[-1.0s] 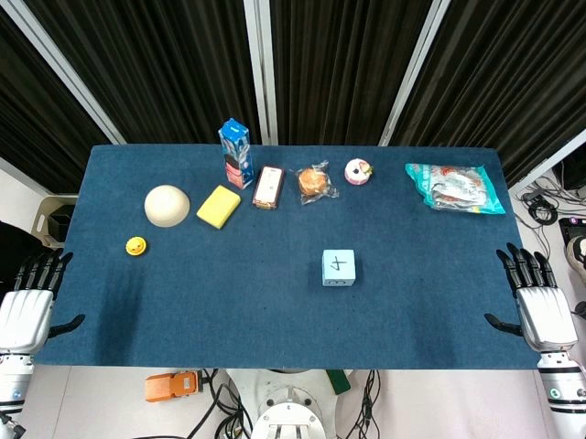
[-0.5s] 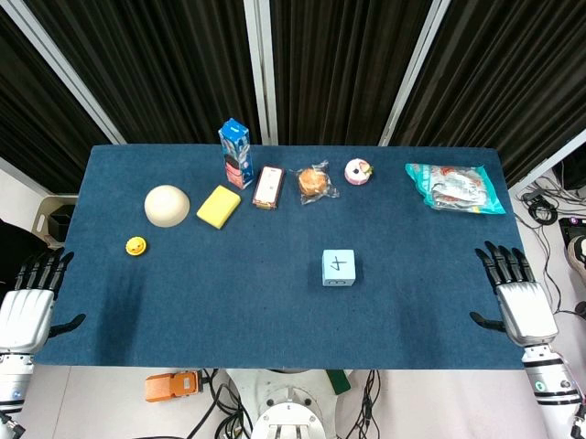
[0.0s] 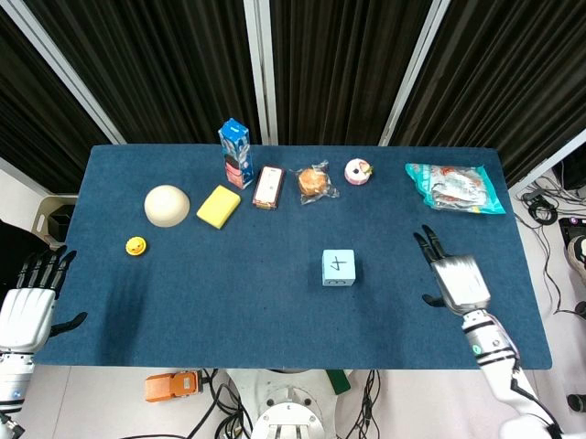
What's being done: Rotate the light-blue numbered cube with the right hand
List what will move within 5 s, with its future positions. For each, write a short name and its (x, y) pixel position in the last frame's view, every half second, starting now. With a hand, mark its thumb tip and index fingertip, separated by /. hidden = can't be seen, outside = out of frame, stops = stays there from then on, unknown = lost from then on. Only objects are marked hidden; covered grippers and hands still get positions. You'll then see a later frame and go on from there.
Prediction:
light-blue numbered cube: (338, 267) (338, 267) (338, 267) (338, 266) (341, 257) (365, 256) (385, 262) (385, 262) (385, 262) (382, 260) (372, 255)
left robot hand: (86, 314)/(75, 252) (83, 316)/(71, 253) (79, 317)/(66, 256) (75, 320)/(60, 259) (80, 319)/(67, 258) (87, 317)/(76, 256) (88, 316)/(77, 254) (89, 315)/(79, 252) (84, 316)/(73, 254) stops
right robot hand: (423, 296)/(414, 233) (354, 296)/(340, 238) (339, 292)/(323, 237) (338, 285)/(326, 242) (342, 275)/(341, 233) (368, 273)/(367, 229) (394, 282)/(385, 226) (404, 282)/(393, 223) (389, 282)/(382, 226) (382, 278)/(375, 233) (370, 273)/(368, 232)

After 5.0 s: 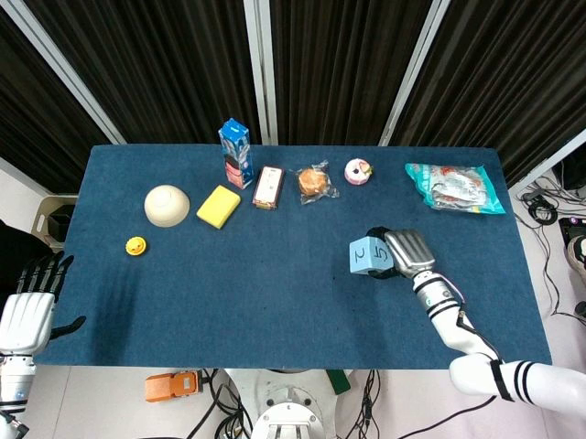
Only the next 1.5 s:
right robot hand: (370, 273)/(368, 232) (374, 266)/(377, 229) (369, 271)/(371, 221) (397, 275)/(402, 219)

